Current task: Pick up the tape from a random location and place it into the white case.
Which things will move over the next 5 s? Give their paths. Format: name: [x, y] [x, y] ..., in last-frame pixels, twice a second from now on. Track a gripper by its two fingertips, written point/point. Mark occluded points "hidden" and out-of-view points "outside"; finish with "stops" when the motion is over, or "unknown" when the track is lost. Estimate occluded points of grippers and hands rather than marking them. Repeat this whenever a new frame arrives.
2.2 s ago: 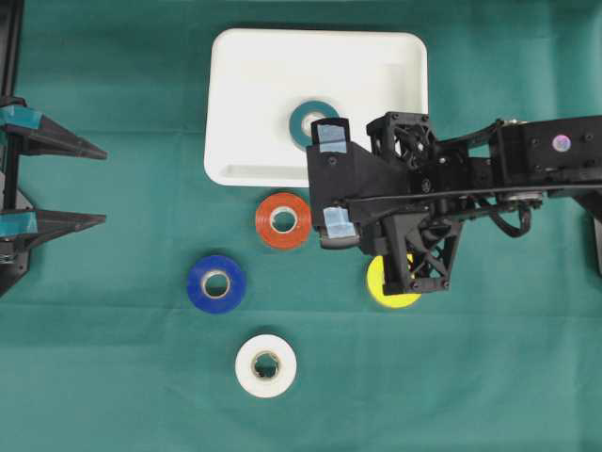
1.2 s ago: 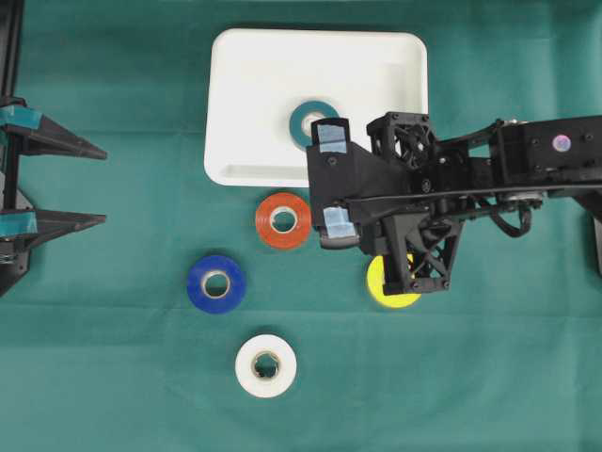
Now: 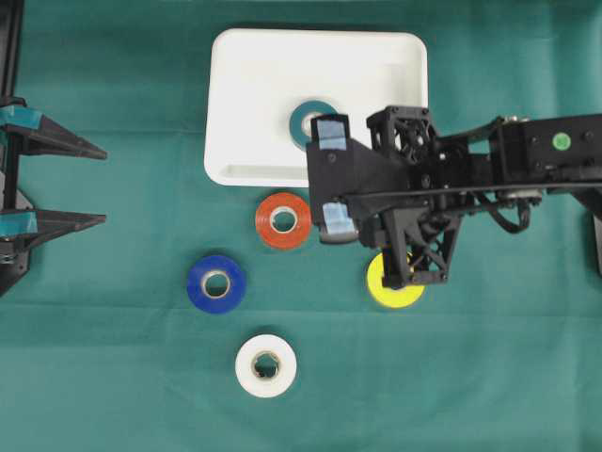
black tape roll: hidden hidden [380, 53] [380, 53] [381, 54] [381, 62] [380, 76] [379, 94] [376, 119] [377, 122] [377, 124]
robot's right gripper: [352, 226]/[353, 200] [353, 138]/[358, 114] [366, 79]/[374, 56] [367, 79]/[375, 57] [367, 80]/[375, 58] [367, 80]/[375, 58] [369, 86]/[376, 64] [360, 123]/[367, 104] [359, 146]/[365, 128] [359, 144]/[365, 126] [354, 160]/[371, 110]

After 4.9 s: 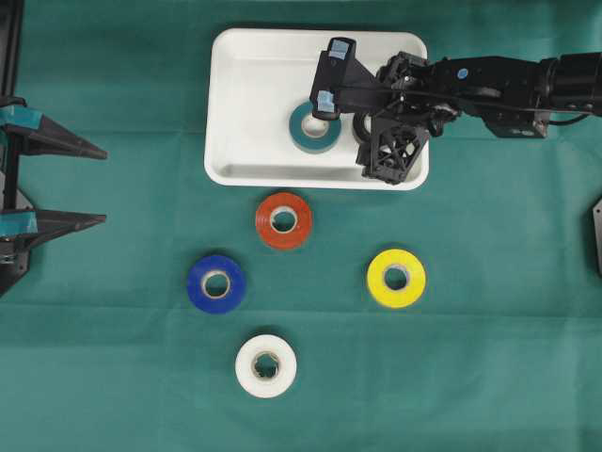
robot's left gripper: [106, 154]/[103, 224] [106, 154]/[103, 224] [106, 154]/[104, 224] [106, 154]/[104, 224] [106, 154]/[104, 224] [106, 154]/[104, 224] [106, 154]/[103, 224] [106, 154]/[103, 224] [106, 154]/[104, 224] [107, 196]/[92, 268] [103, 235]/[76, 307]
robot's right gripper: [354, 160]/[371, 110] [361, 152]/[378, 103] [379, 124]/[399, 69] [367, 144]/[385, 89] [351, 223]/[360, 163] [392, 216]/[400, 152] [488, 207]/[492, 138] [509, 226]/[510, 165] stops

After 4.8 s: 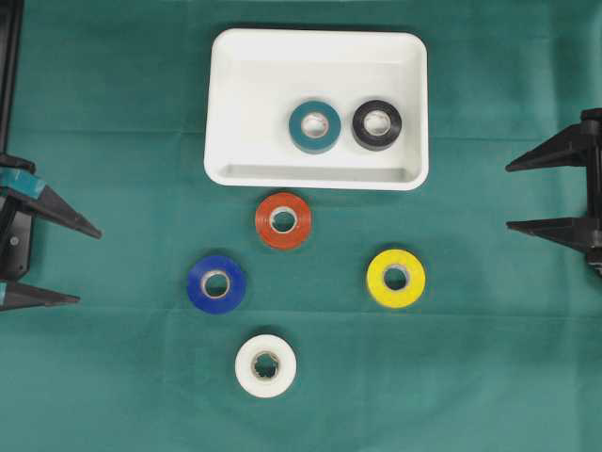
robot's left gripper: [101, 233]/[76, 304] [126, 244]/[100, 315] [176, 260]/[153, 331] [202, 259]/[181, 330] [204, 263]/[185, 331] [200, 263]/[183, 330] [199, 263]/[182, 329] [199, 263]/[182, 329] [201, 263]/[184, 330] [213, 273]/[198, 334] [218, 279]/[204, 336]

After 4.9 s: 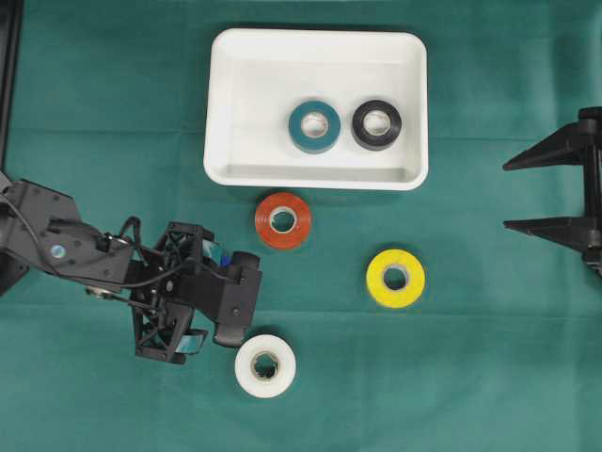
blue tape roll: [216, 284] [216, 284] [216, 284] [216, 284] [214, 281] [207, 272] [204, 266] [193, 260] [193, 260] [193, 258] [194, 249]
robot's left gripper: [218, 278]/[203, 336] [219, 281]/[206, 336] [216, 289]/[207, 328] [213, 300]/[210, 313] [213, 298]/[209, 312] [209, 292]/[205, 307] [202, 283]/[198, 299] [189, 273]/[184, 291] [188, 273]/[184, 291] [188, 273]/[184, 291] [190, 263]/[186, 282]

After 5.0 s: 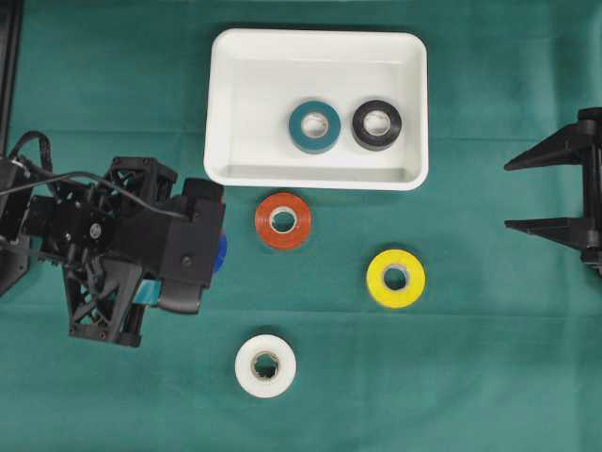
blue tape roll: [194, 249] [198, 220] [197, 158] [175, 82] [184, 44] [232, 53] [255, 48] [254, 48] [253, 49] [253, 50] [256, 72]
robot's left gripper: [190, 263]/[186, 281] [196, 236]/[193, 254] [199, 169]/[200, 186] [178, 80]/[184, 94] [181, 57]/[187, 71] [249, 63]/[255, 78] [262, 63]/[268, 77] [261, 64]/[267, 78] [261, 64]/[266, 78] [261, 65]/[267, 79] [262, 86]/[268, 99]

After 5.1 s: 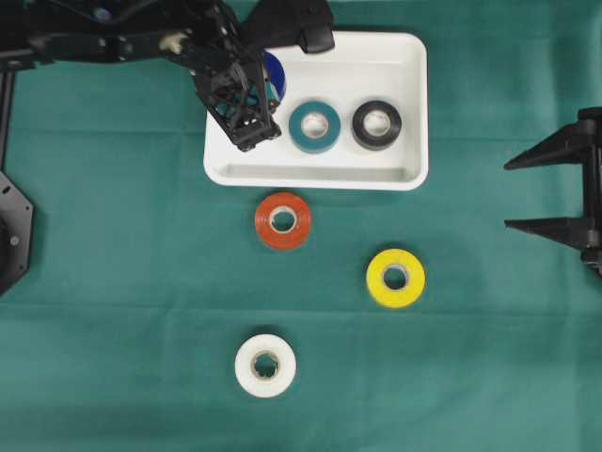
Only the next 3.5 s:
blue tape roll: [257, 78] [262, 106] [262, 116] [262, 118] stops
robot's left gripper: [265, 94]/[270, 107] [268, 121]/[273, 133] [268, 126]/[273, 138] [270, 126]/[275, 138] [259, 107]/[279, 159] [253, 94]/[274, 149] [250, 79]/[269, 138] [266, 156]/[272, 220]

